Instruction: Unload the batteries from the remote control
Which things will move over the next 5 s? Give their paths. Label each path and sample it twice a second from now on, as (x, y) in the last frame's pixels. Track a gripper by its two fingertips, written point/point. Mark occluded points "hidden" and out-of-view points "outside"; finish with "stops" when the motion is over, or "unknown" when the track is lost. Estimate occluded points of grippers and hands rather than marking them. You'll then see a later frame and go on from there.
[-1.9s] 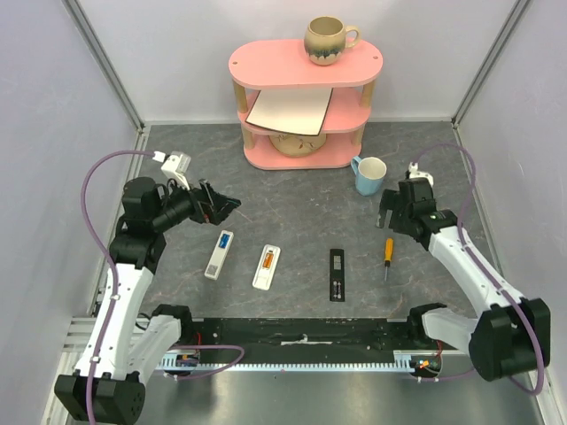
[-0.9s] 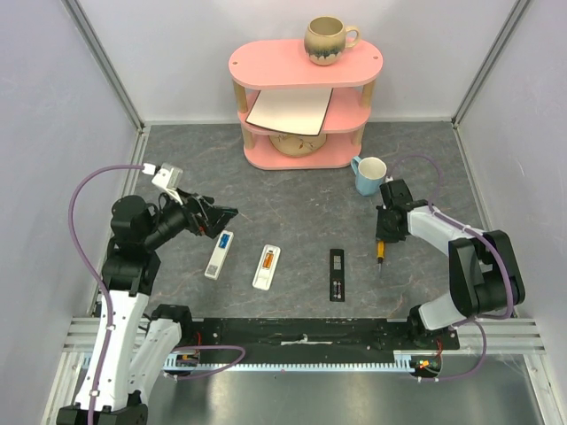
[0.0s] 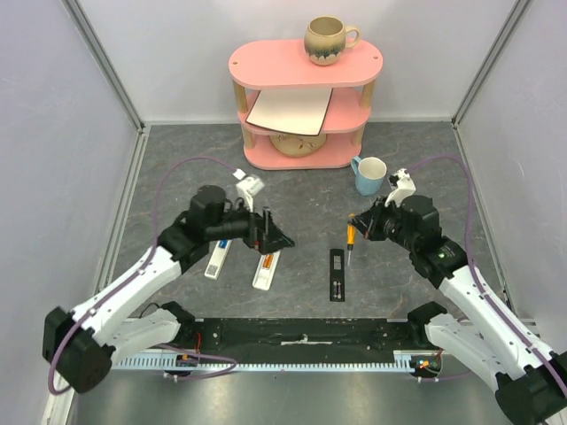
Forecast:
orange-handled screwdriver: (350, 238) (341, 239) (338, 235) (319, 227) (311, 231) (312, 241) (317, 241) (321, 237) (322, 238) (322, 240) (327, 242)
robot's left gripper: (277, 231)/(293, 242) (330, 243)/(346, 254) (345, 248)/(345, 248) (321, 232)/(321, 232) (313, 249)/(313, 249) (314, 258)/(314, 258) (315, 243)/(317, 259) (321, 249)/(321, 249) (320, 251)/(320, 251) (320, 254)/(320, 254) (292, 230)/(307, 245)
robot's right gripper: (352, 219)/(352, 219) (343, 221)/(343, 221) (347, 218)/(347, 218) (335, 219)/(357, 217) (318, 228)/(325, 215) (314, 228)/(314, 226) (321, 224)/(321, 224) (327, 220)/(329, 219) (326, 227)/(332, 221) (324, 225)/(324, 225) (331, 229)/(331, 228)

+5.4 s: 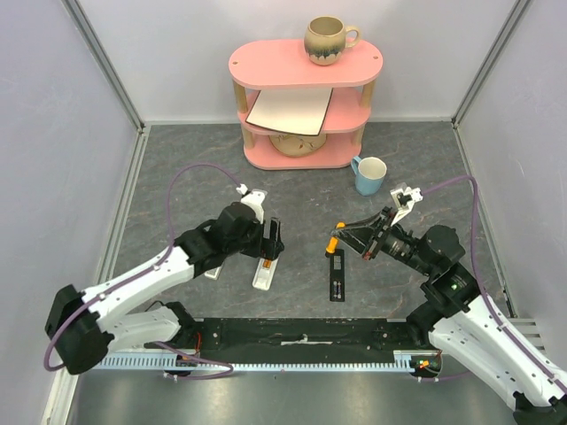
orange-handled screwdriver: (331, 244) (330, 244) (330, 244) (331, 243) (333, 243) (335, 243) (338, 245) (340, 247) (330, 241) (330, 230) (331, 223)
white remote with orange batteries: (266, 267) (266, 267) (274, 264) (296, 266) (308, 272) stops
robot's left gripper: (258, 240)/(282, 246) (250, 264)/(273, 271) (267, 271)/(273, 274) (293, 276)/(296, 277) (309, 278)/(312, 280) (297, 270)/(315, 284) (289, 267)/(308, 281) (282, 269)/(301, 280) (280, 269)/(298, 282) (287, 253)/(306, 271) (279, 254)/(297, 275)
robot's right gripper: (334, 229)/(334, 228) (331, 230)/(332, 230) (331, 228)/(331, 228) (334, 227)/(334, 227) (335, 228)/(335, 228) (336, 228)/(336, 228) (341, 231)/(341, 230) (342, 234)/(343, 234) (331, 226)/(331, 226) (328, 214)/(329, 214) (336, 209)/(337, 208)

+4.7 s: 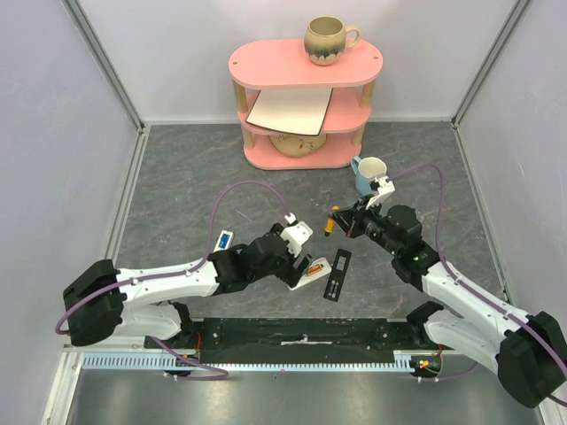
white remote with orange batteries: (310, 273) (310, 273) (310, 273) (310, 273) (310, 273) (317, 271) (322, 269) (320, 268) (315, 267) stops
robot's left gripper: (288, 248)/(307, 268) (278, 253)/(296, 275) (283, 257)/(299, 280) (286, 262)/(301, 284) (297, 268)/(309, 286) (310, 266)/(317, 279) (313, 259)/(322, 279) (306, 264)/(314, 281) (298, 264)/(306, 277) (294, 259)/(306, 278) (293, 261)/(303, 274)

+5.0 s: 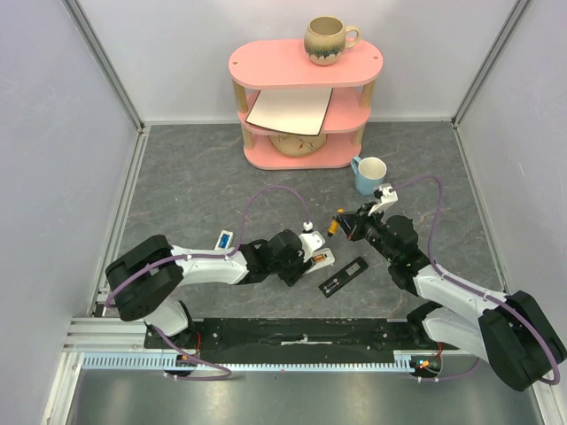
orange-handled screwdriver: (333, 227) (331, 231) (330, 234) stops
robot's right gripper: (336, 214)/(337, 213) (333, 216)/(333, 216) (334, 220)/(334, 220) (333, 222)/(333, 222) (331, 222)/(331, 222) (334, 222)/(334, 222) (333, 222)/(334, 222) (336, 224)/(337, 224) (339, 226)/(340, 226) (337, 225)/(338, 225) (327, 226)/(328, 226)

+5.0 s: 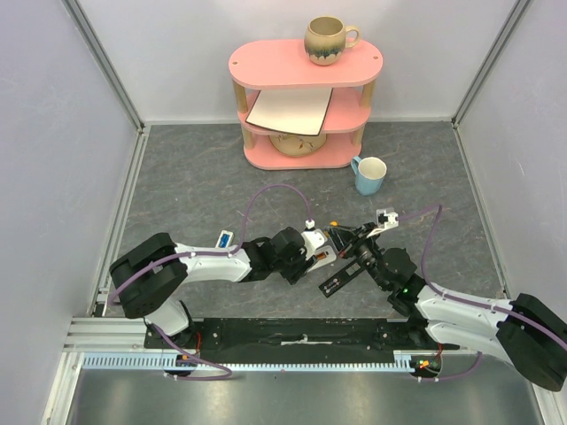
robot's left gripper: (295, 261)/(304, 273) (295, 260)/(305, 273) (296, 260)/(305, 273) (296, 260)/(305, 273) (296, 260)/(305, 273) (296, 260)/(305, 272) (295, 259)/(306, 273) (280, 247)/(296, 264) (289, 252)/(301, 265) (290, 252)/(301, 263) (290, 252)/(299, 261)
robot's right gripper: (327, 226)/(328, 226) (333, 222)/(334, 222) (340, 223)/(341, 223) (339, 223)/(340, 223) (330, 226)/(330, 226) (326, 226)/(327, 226) (322, 224)/(323, 224) (320, 223)/(321, 223) (321, 222)/(321, 222) (329, 220)/(330, 220) (330, 221)/(331, 221)

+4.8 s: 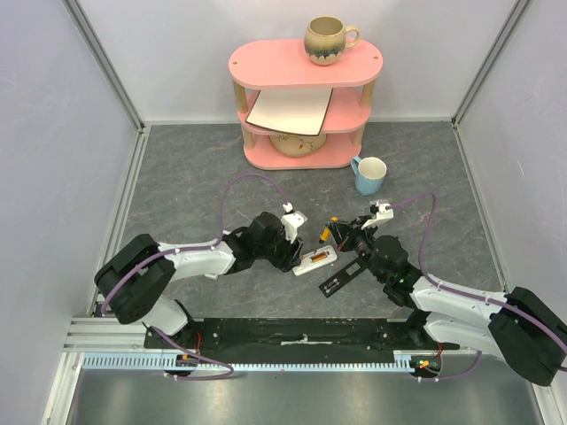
robot's left gripper: (290, 252)/(300, 262) (290, 252)/(299, 261) (291, 252)/(304, 266) (298, 258)/(310, 272) (302, 259)/(311, 270) (302, 259)/(312, 270) (303, 259)/(312, 270) (303, 259)/(312, 270) (303, 259)/(312, 270) (302, 258)/(312, 270) (298, 255)/(310, 268)

